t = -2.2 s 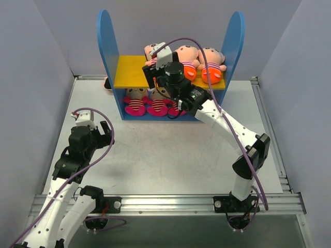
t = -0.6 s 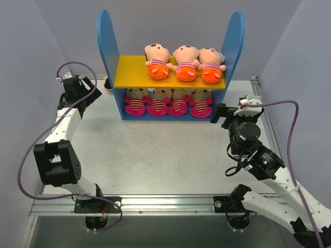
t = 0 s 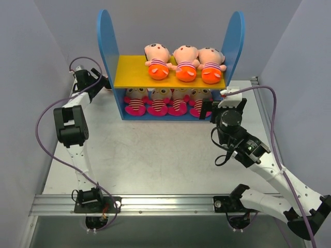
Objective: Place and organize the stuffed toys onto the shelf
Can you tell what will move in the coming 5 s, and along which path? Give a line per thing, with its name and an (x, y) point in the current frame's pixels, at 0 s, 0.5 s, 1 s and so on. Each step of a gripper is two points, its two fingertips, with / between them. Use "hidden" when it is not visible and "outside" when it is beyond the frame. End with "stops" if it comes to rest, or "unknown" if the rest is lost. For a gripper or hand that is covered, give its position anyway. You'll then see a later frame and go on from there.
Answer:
boy doll with orange shorts: (115, 82) (110, 81) (105, 79) (99, 87) (106, 119) (116, 134) (121, 135) (124, 134) (141, 118) (155, 106) (149, 111)
robot's left gripper: (100, 90)/(108, 80) (109, 83)/(112, 79) (109, 85)/(109, 85) (90, 82)/(90, 82) (97, 121)/(97, 121) (108, 135)/(108, 135) (113, 136)/(113, 136) (111, 138)/(116, 135) (110, 131)/(122, 129) (125, 121)/(138, 131) (130, 115)/(143, 129)
robot's right gripper: (205, 103)/(228, 102) (198, 103)/(221, 101) (196, 103)/(219, 101) (186, 111)/(206, 103) (163, 137)/(177, 121) (139, 155)/(150, 136) (123, 155)/(133, 134) (126, 143)/(127, 141) (149, 117)/(151, 116) (163, 108)/(164, 108) (159, 111)/(159, 111)

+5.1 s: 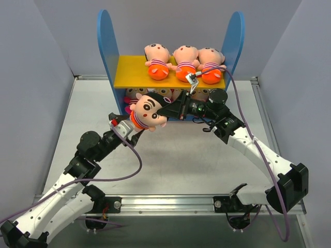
boy doll with orange shorts: (148, 112) (148, 112) (148, 111) (136, 78) (139, 62) (130, 54) (132, 57) (130, 60) stops
robot's left gripper: (131, 115)/(144, 128) (139, 117)/(143, 120) (139, 120)/(139, 120) (134, 94)/(134, 94) (134, 80)/(134, 80) (127, 71)/(127, 71) (129, 71)/(130, 71) (124, 73)/(130, 73) (122, 71)/(131, 69) (123, 68)/(132, 67) (122, 69)/(138, 67)
robot's right gripper: (158, 111)/(159, 111) (157, 111)/(158, 111) (163, 106)/(169, 105) (190, 92)/(206, 85) (197, 101)/(216, 95) (199, 105)/(219, 98) (199, 107)/(218, 100) stops

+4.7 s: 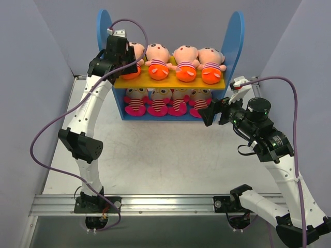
robot's left gripper: (122, 70)/(134, 68) (121, 69)/(138, 68) (122, 63)/(138, 64) (126, 65)/(140, 67) (130, 67)/(134, 67) (128, 68)/(132, 69) (122, 67)/(137, 70) (134, 63)/(151, 65) (150, 65)/(164, 67) (156, 67)/(160, 68) (157, 68)/(158, 68)

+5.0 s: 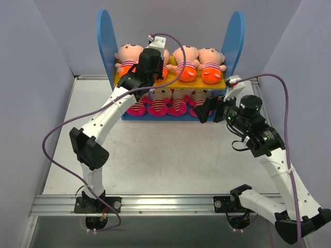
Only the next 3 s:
robot's left gripper: (157, 68)/(158, 68) (152, 68)/(157, 69) (149, 67)/(161, 70) (140, 63)/(160, 67) (101, 103)/(122, 105) (64, 135)/(86, 132) (65, 145)/(85, 140)
robot's right gripper: (194, 108)/(212, 103) (194, 108)/(212, 103) (194, 108)/(212, 103) (196, 101)/(215, 96) (213, 94)/(236, 92) (248, 113)/(275, 117) (252, 130)/(277, 136)

